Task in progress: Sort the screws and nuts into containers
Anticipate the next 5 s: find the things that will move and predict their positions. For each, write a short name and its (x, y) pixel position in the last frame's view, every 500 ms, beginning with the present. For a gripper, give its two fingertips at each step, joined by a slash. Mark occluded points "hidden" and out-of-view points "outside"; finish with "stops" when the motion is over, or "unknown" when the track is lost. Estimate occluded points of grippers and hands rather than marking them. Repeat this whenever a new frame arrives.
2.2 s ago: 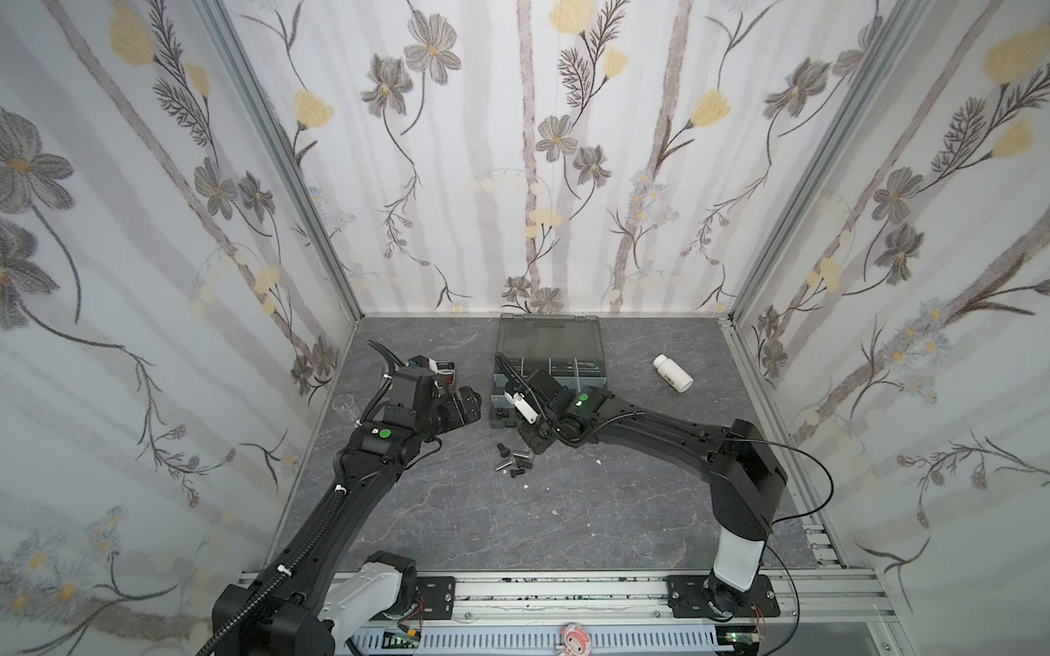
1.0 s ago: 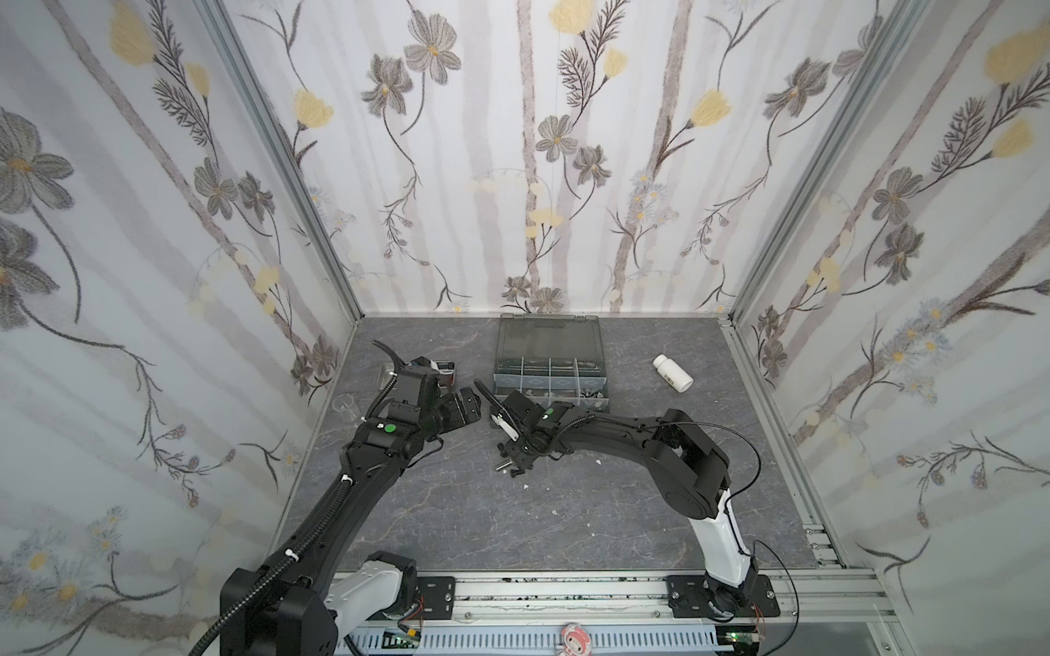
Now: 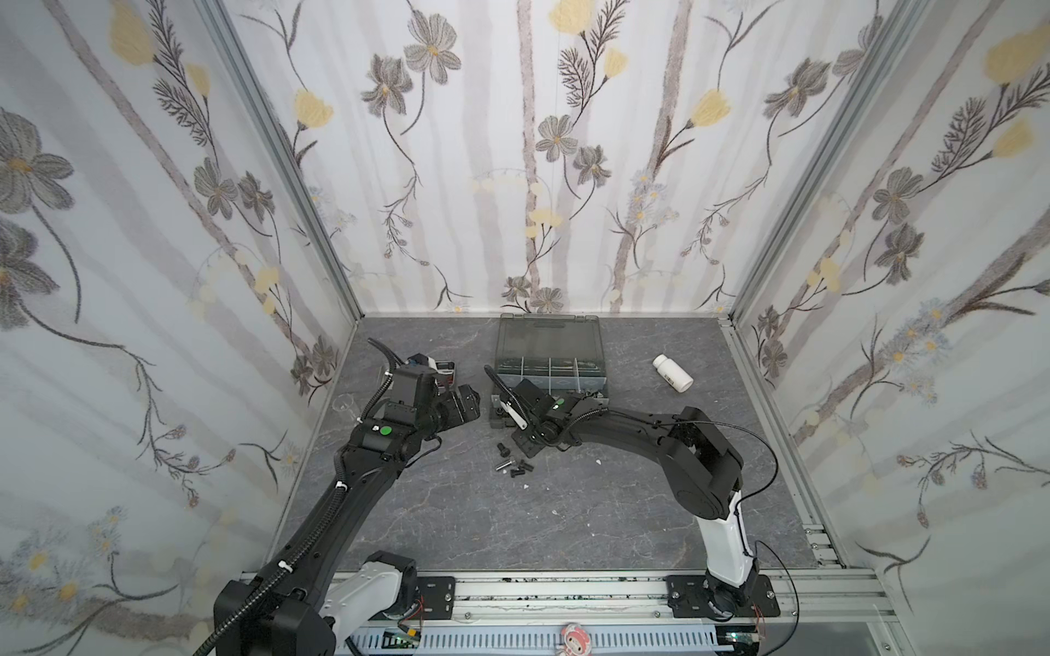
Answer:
left gripper: (479, 413)/(476, 392) (480, 416)/(476, 394) (482, 419)/(478, 397) (484, 417)/(481, 395) (483, 417)/(480, 394) (482, 419)/(479, 396) (482, 420)/(479, 397) (488, 429)/(485, 405) (495, 451)/(496, 429) (502, 468)/(504, 447) (512, 477)/(514, 458)
right gripper: (520, 446)/(527, 453) (527, 433)/(533, 439) (533, 408)/(539, 414) (533, 392)/(539, 397) (533, 387)/(539, 392) (534, 391)/(541, 396) (532, 392)/(541, 397) (533, 383)/(545, 393) (542, 387)/(554, 406) (556, 393)/(569, 417) (563, 395)/(576, 421)

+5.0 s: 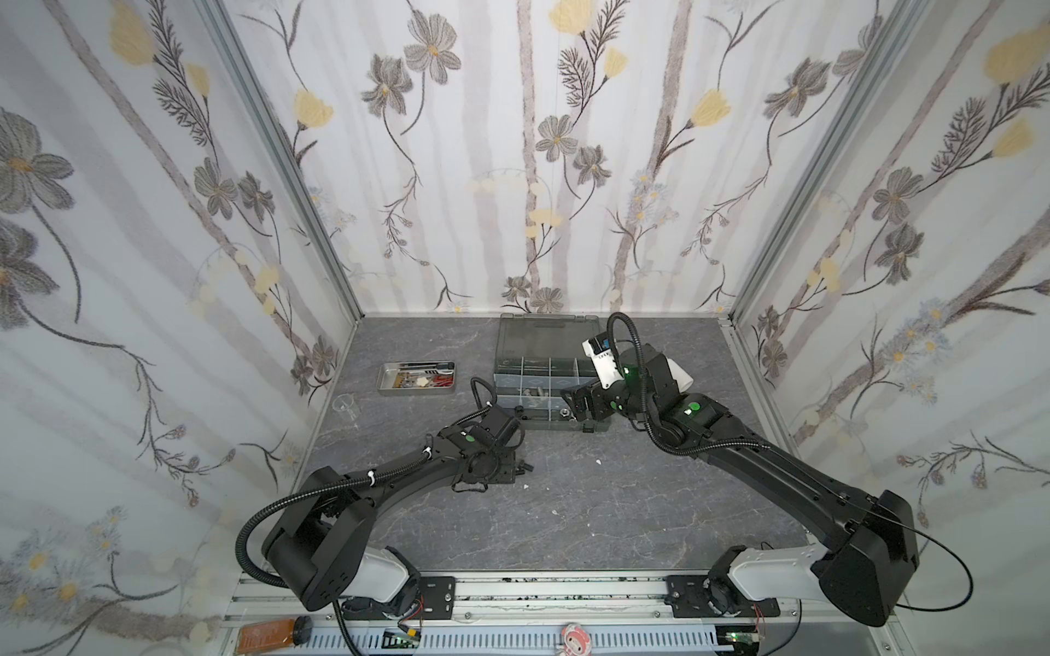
left gripper: (512, 477)/(514, 458) (510, 476)/(515, 459) (510, 471)/(515, 458) (508, 469)/(515, 458) (508, 467)/(516, 458) (511, 463)/(517, 457) (511, 462)/(518, 456) (514, 453)/(520, 448) (517, 440)/(524, 435) (517, 424)/(524, 419) (526, 404)/(533, 399)
right gripper: (563, 395)/(576, 421) (563, 395)/(576, 421) (561, 395)/(574, 421) (561, 395)/(574, 421) (561, 395)/(574, 421) (561, 395)/(574, 421) (561, 395)/(574, 421) (564, 398)/(577, 424) (568, 402)/(581, 428) (572, 413)/(586, 440) (575, 422)/(590, 449)

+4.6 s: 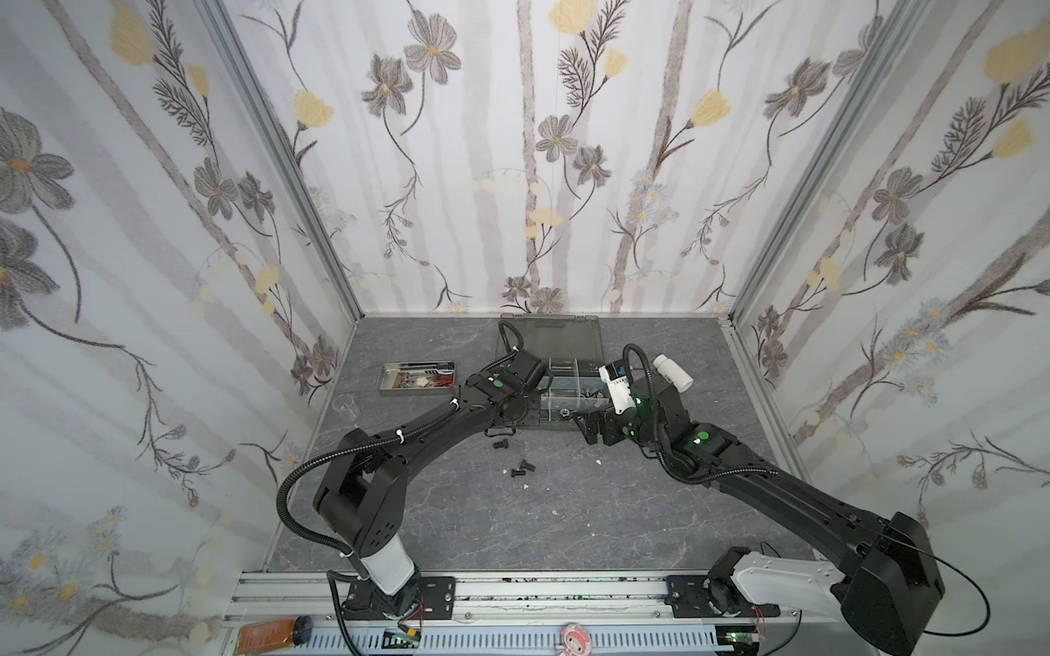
left gripper: (517, 420)/(523, 415) (528, 400)/(535, 395) (533, 394)/(540, 389) (533, 392)/(540, 387) (532, 392)/(543, 385) (526, 380)/(539, 368) (516, 386)/(521, 369) (503, 398)/(500, 377) (492, 410)/(487, 386) stops
right gripper: (573, 417)/(587, 443) (576, 423)/(591, 451) (573, 428)/(587, 454) (573, 428)/(587, 454) (573, 428)/(587, 454) (571, 421)/(586, 449) (555, 424)/(570, 450) (535, 430)/(551, 454) (523, 440)/(539, 460) (520, 456)/(535, 472) (519, 466)/(532, 478)

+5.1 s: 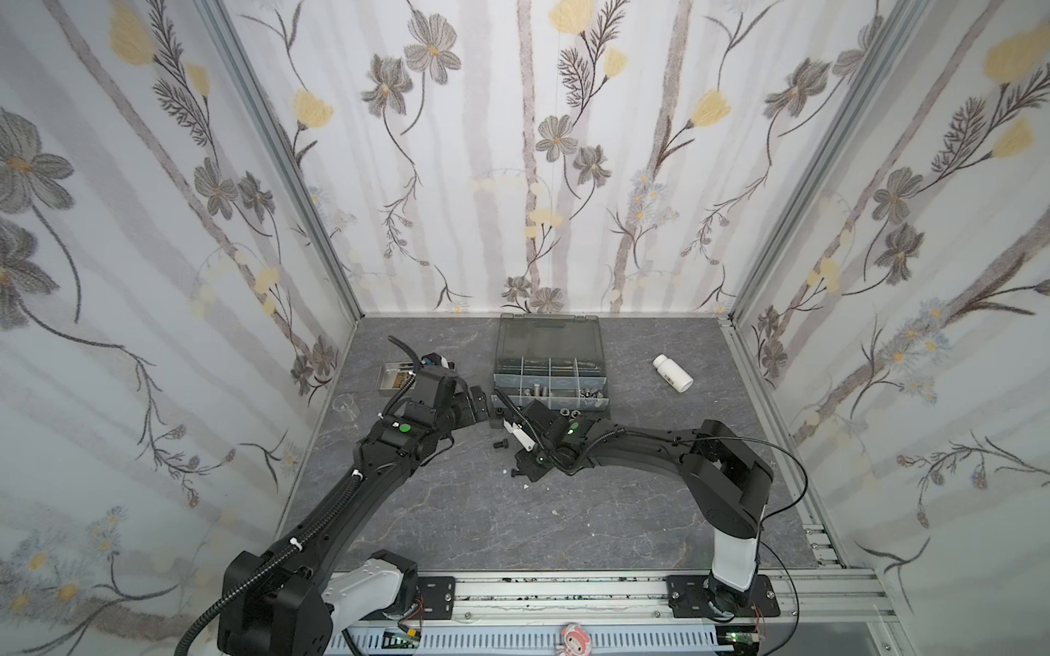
left gripper: (487, 417)/(482, 392) (487, 417)/(482, 392) (487, 416)/(482, 392) (487, 415)/(482, 390) (487, 415)/(482, 390) (488, 416)/(483, 391) (491, 417)/(486, 393) (494, 417)/(489, 394) (498, 417)/(493, 394) (499, 421)/(495, 399) (503, 432)/(501, 410)
right gripper: (518, 467)/(532, 479) (519, 467)/(530, 477) (521, 467)/(528, 474) (520, 466)/(527, 473) (526, 457)/(532, 463) (538, 435)/(545, 441) (551, 411)/(557, 416) (563, 389)/(569, 394) (563, 387)/(572, 393) (562, 381)/(574, 391) (568, 376)/(580, 392)

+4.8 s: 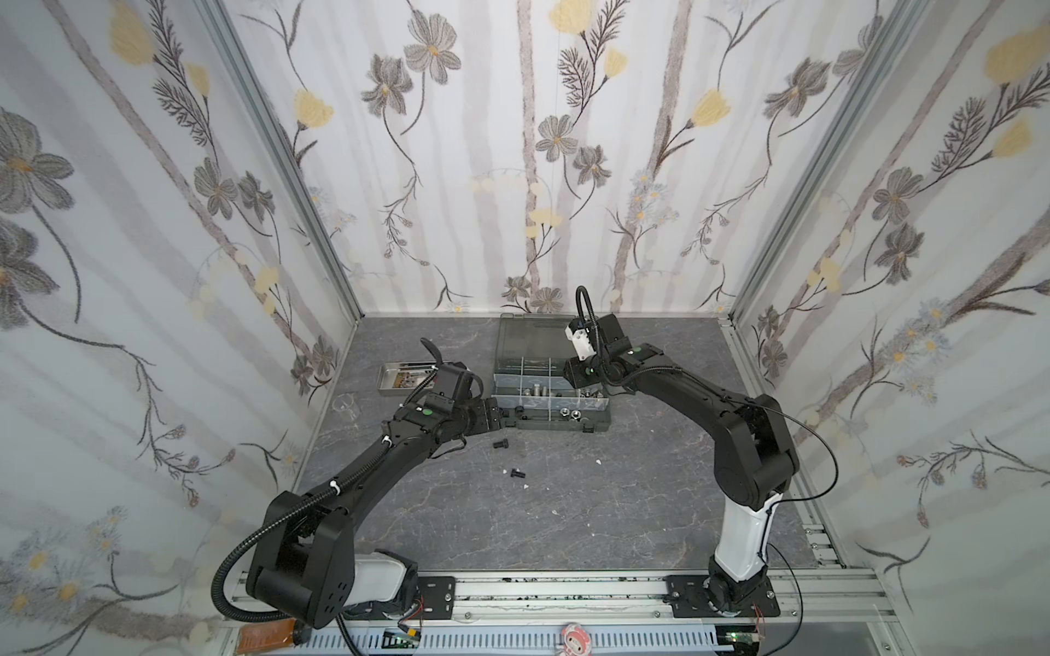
left gripper: (500, 426)/(497, 403) (507, 439)/(506, 419) (509, 449)/(511, 432) (505, 451)/(509, 437) (502, 448)/(509, 441) (502, 448)/(509, 441) (503, 446)/(510, 440) (507, 443)/(514, 436) (515, 420)/(522, 414) (530, 402)/(536, 395) (550, 392)/(556, 385)
right gripper: (564, 376)/(576, 389) (574, 378)/(586, 397) (579, 385)/(593, 409) (580, 388)/(595, 414) (581, 389)/(596, 415) (581, 389)/(596, 415) (580, 389)/(595, 415) (579, 389)/(594, 415) (582, 401)/(597, 428) (591, 415)/(605, 441) (597, 425)/(612, 451)

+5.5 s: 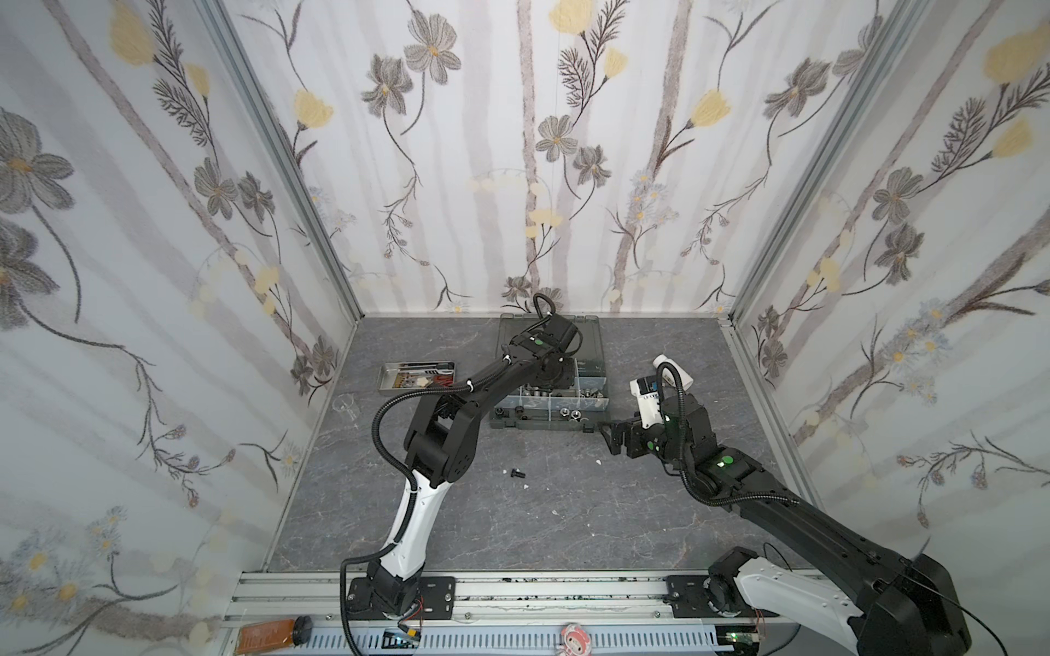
left gripper: (561, 389)/(568, 382) (567, 386)/(577, 379) (557, 374)/(569, 363) (530, 378)/(536, 363) (498, 386)/(499, 367) (467, 395)/(462, 371) (463, 405)/(456, 380) stops
right gripper: (599, 426)/(614, 454) (600, 425)/(615, 453) (581, 431)/(597, 459) (559, 442)/(575, 466) (537, 453)/(553, 473) (516, 464)/(531, 479) (509, 472)/(523, 485) (512, 476)/(522, 485) (512, 476)/(520, 482) (514, 469)/(522, 476) (523, 451)/(532, 458)

